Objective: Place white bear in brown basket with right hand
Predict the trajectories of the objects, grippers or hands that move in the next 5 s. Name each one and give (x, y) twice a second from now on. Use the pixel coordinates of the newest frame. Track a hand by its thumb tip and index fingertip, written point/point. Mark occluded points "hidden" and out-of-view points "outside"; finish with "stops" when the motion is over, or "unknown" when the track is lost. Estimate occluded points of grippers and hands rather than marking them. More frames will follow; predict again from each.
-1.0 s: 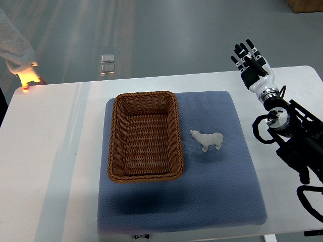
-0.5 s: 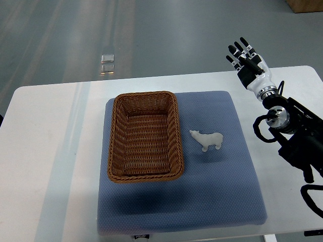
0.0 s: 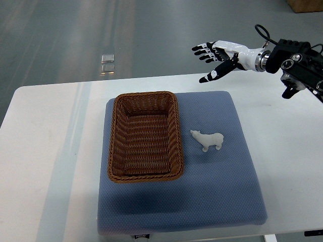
white toy bear: (207, 140) (207, 140) (207, 140) (207, 140) (207, 140) (208, 139) (208, 136) (222, 79) (214, 54) (133, 97) (136, 106)
five-fingered robot hand: (200, 81)/(193, 49) (210, 91)/(194, 64) (217, 108)/(195, 83) (217, 134)/(197, 107) (213, 142)/(196, 117) (211, 146)/(196, 124) (210, 142)/(201, 126) (225, 86)/(218, 71) (218, 62)/(210, 45) (135, 104)/(128, 89) (137, 106)/(127, 86)

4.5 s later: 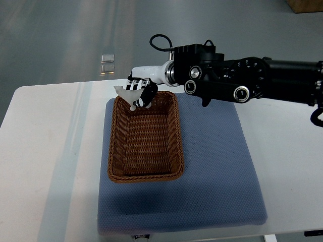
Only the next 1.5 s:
white toy bear: (132, 97) (136, 106) (140, 116) (144, 126)
five-fingered robot hand: (135, 104)/(128, 89) (137, 106)/(127, 86) (139, 108)/(126, 83) (141, 110)/(126, 80)

